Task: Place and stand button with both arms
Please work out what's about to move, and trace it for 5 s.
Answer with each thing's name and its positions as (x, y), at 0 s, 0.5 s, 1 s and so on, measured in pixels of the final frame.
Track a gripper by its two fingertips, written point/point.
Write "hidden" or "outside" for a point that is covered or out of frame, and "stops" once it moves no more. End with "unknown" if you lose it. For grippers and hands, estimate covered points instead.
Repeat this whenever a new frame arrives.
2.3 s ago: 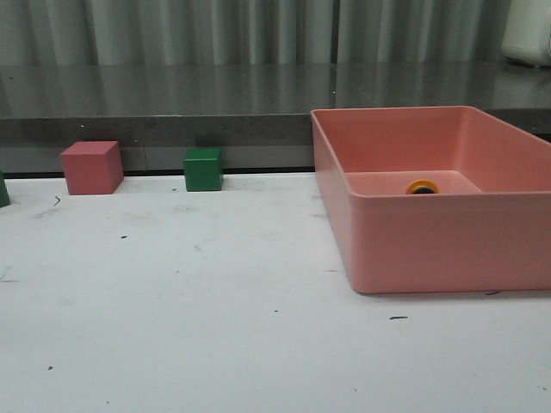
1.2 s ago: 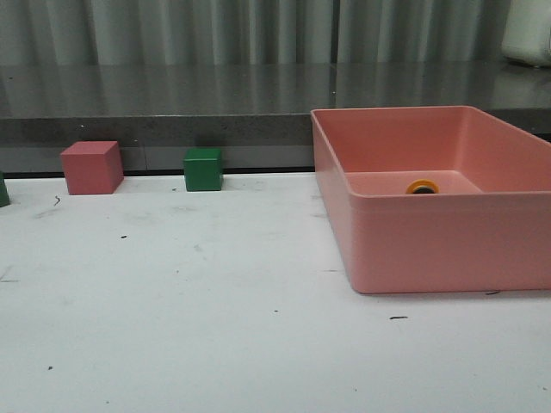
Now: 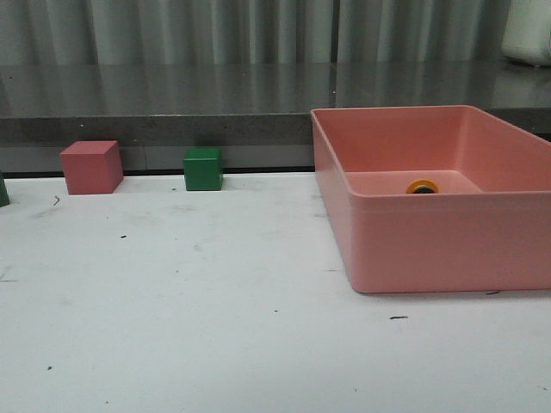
yellow-capped push button: (427, 216) (427, 216) (427, 216) (427, 216) (423, 192) (403, 67) (264, 92) (199, 210) (171, 261) stops
robot's right gripper: outside outside (409, 121)/(468, 132) (398, 193)/(454, 204) (406, 211)/(438, 217) (393, 74)/(427, 82) (193, 98)/(235, 107) (132, 229)/(174, 232) (141, 266)/(188, 270) (135, 167)/(164, 171) (246, 48)/(246, 48)

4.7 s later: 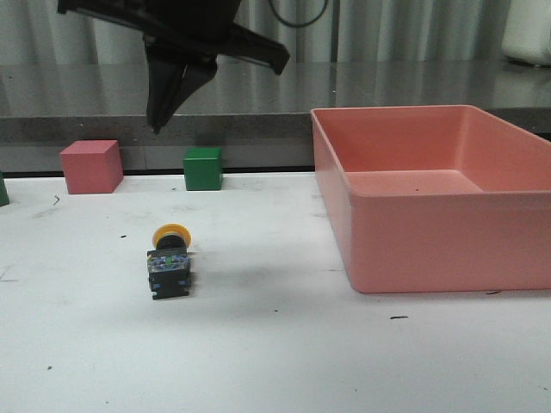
yellow-capped push button: (170, 262) (170, 262) (170, 262) (170, 262) (170, 262) (170, 262) (170, 262) (170, 257) (170, 214) (165, 195) (145, 209)
robot's left gripper: outside outside outside outside outside (95, 169)/(155, 160) (141, 242)/(197, 233) (143, 272)/(189, 267) (158, 233)/(190, 233) (157, 192)/(186, 194) (145, 203)/(172, 210)
robot's right gripper: (158, 117)/(158, 117) (337, 28)/(337, 28) outside outside stops

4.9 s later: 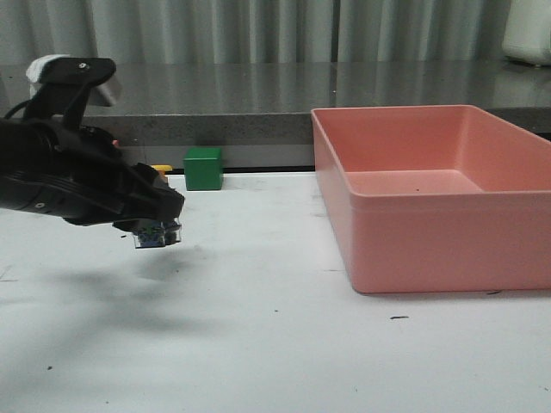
yellow-capped push button: (156, 209) (98, 207) (104, 215) (105, 229) stops
robot's left gripper: (154, 208)/(181, 212) (95, 202)/(122, 209) (100, 213)/(130, 221) (97, 207)/(136, 217) (68, 73)/(119, 76) outside outside stops

